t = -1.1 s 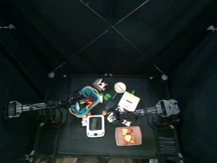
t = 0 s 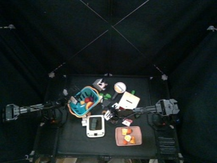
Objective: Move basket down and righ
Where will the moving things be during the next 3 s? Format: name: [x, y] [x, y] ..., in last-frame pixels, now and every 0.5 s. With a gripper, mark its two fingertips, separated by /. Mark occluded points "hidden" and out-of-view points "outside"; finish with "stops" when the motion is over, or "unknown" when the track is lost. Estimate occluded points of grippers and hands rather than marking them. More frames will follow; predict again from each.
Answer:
teal basket with orange rim: [84, 102] [84, 102] [84, 102] [84, 102] [84, 101] [84, 98] [83, 95]
robot's left gripper: [78, 90]/[83, 95] [77, 91]/[82, 96] [77, 92]/[82, 97] [76, 92]/[81, 96] [78, 93]/[82, 96] [78, 92]/[81, 95] [75, 91]/[78, 92]

